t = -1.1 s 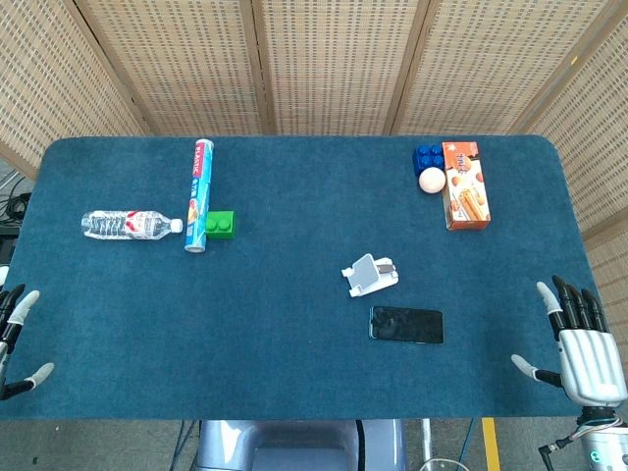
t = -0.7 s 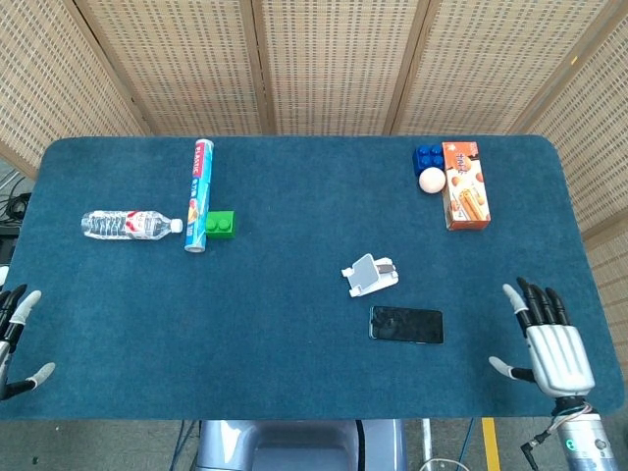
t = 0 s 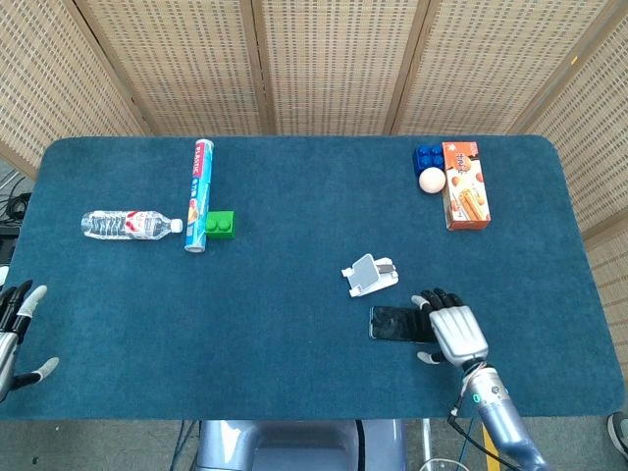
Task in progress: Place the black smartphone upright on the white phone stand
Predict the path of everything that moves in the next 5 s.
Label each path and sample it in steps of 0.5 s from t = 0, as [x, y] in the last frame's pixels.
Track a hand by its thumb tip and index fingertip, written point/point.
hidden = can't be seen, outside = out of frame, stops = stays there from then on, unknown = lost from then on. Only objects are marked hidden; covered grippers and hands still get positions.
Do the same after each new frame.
black smartphone: [406, 325] [406, 325] [406, 325] [406, 325] [405, 328] [397, 314] [391, 276] [383, 260] [378, 267] [378, 262] [379, 260]
right robot hand: [419, 354]/[413, 298] [410, 349]/[407, 297] [409, 347]/[408, 299] [408, 346]/[409, 302] [409, 348]/[408, 306] [407, 335]/[400, 291] [389, 298]/[375, 265] [367, 284]/[348, 258] [363, 286]/[344, 264] [362, 280]/[345, 258] [364, 277]/[347, 255]

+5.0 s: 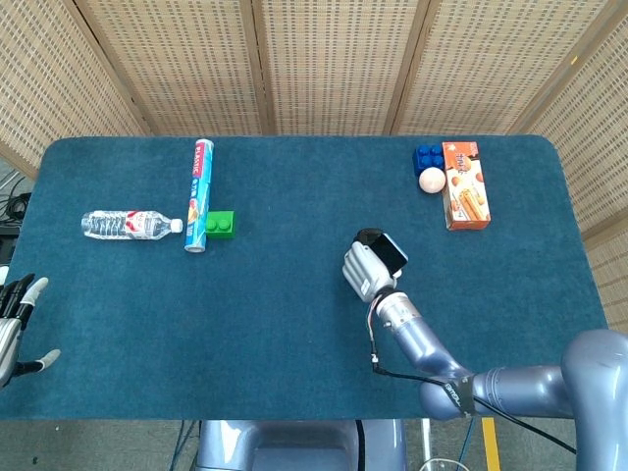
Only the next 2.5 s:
right robot hand: [364, 277]/[347, 255] [361, 281]/[344, 258] [360, 280]/[342, 258] [360, 279]/[340, 256] [367, 280]/[348, 252] [380, 282]/[365, 243]

